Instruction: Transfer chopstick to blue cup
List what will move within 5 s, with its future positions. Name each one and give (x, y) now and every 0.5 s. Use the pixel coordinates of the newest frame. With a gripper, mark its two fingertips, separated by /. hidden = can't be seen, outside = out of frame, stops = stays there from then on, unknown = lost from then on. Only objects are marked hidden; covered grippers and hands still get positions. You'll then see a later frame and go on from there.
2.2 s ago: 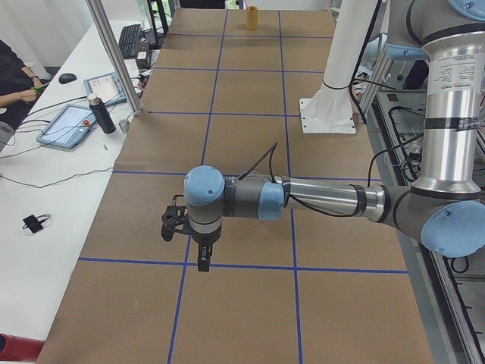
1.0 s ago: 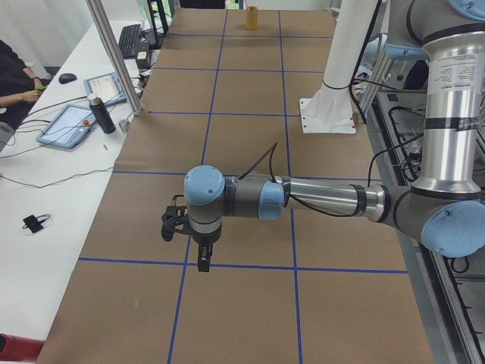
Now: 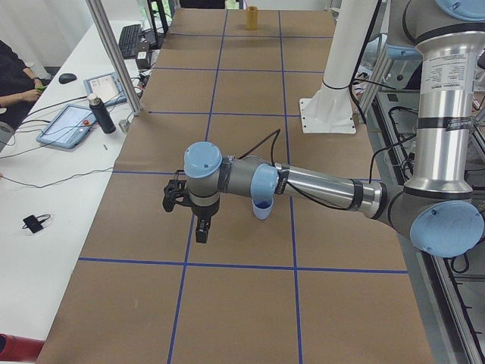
blue cup: (262, 206) (262, 206) (262, 206) (262, 206) (262, 206) (261, 200) (257, 186) (231, 132) (223, 111) (221, 103) (223, 103)
robot's left gripper: (204, 240)/(209, 214) (229, 233)/(230, 209) (252, 226)/(252, 203) (259, 222)/(260, 199) (262, 218)/(263, 197) (262, 215)/(263, 207) (259, 193)/(259, 192) (231, 136)/(231, 135) (225, 107)/(225, 106) (223, 103)/(223, 103) (227, 106)/(226, 105)

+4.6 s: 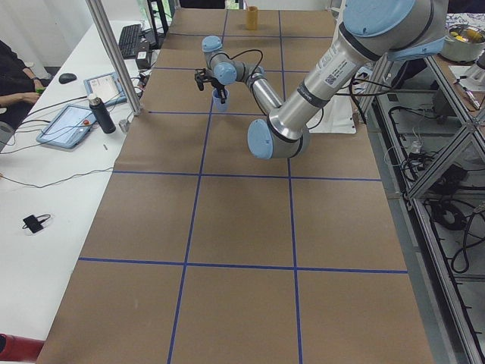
robot's left gripper: (224, 104)/(224, 103) (227, 106)/(227, 105) (228, 107)/(228, 106) (229, 107)/(226, 99) (222, 102)/(219, 88) (228, 97)/(224, 83) (233, 98)/(229, 84) stops
robot's right gripper: (238, 4)/outside (238, 4)/outside (238, 4)/outside (238, 4)/outside (238, 1)/outside outside (255, 1)/outside (255, 3)/outside stops

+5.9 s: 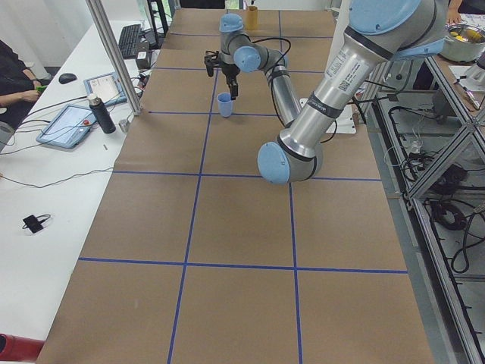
pink chopstick: (249, 11) (249, 11) (249, 11) (249, 11) (249, 11) (248, 9) (247, 8) (247, 6) (246, 4) (243, 3) (236, 4)
robot's right gripper: (253, 6)/(244, 1) (252, 5)/(243, 1) (251, 6)/(243, 2) (250, 6)/(243, 3) (249, 7)/(244, 4) (247, 7)/(244, 5) (245, 6)/(244, 5) (245, 3)/(244, 2) outside outside outside

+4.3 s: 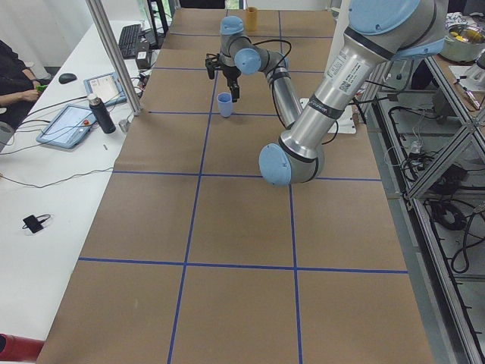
pink chopstick: (246, 3) (238, 4) (231, 5) (224, 5) (213, 15) (212, 33) (213, 53) (215, 70) (218, 79) (220, 88) (218, 93)
robot's left gripper: (234, 102)/(230, 88) (234, 103)/(230, 88) (234, 103)/(230, 88) (227, 102)/(224, 88) (210, 115)/(210, 99) (199, 145)/(202, 128) (193, 164)/(198, 146) (192, 167)/(197, 148) (191, 169)/(196, 150) stops
robot's right gripper: outside outside outside outside (203, 4)/(204, 4) (202, 25)/(202, 25) (204, 46)/(204, 46) (200, 53)/(200, 52) (202, 63)/(202, 63) (209, 73)/(209, 73) (211, 77)/(211, 76)

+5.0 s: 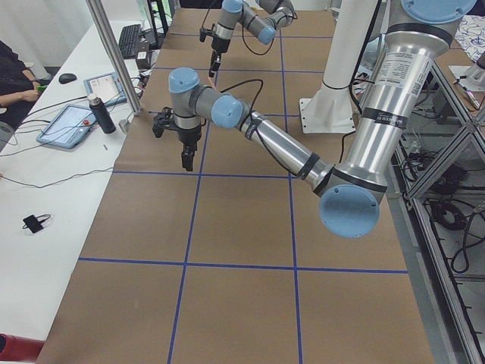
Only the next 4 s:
robot's left gripper: (190, 170)/(195, 152) (188, 171)/(192, 151) (184, 187)/(191, 166) (176, 218)/(186, 194) (196, 258)/(206, 231) (217, 300)/(226, 270) (223, 311)/(230, 280) (215, 298)/(220, 267) (215, 269)/(219, 241)
robot's right gripper: (211, 78)/(211, 76) (212, 75)/(211, 67) (211, 44)/(211, 37) (219, 18)/(217, 10) (235, 5)/outside (237, 8)/(236, 1) (241, 5)/outside (246, 4)/outside (247, 4)/outside

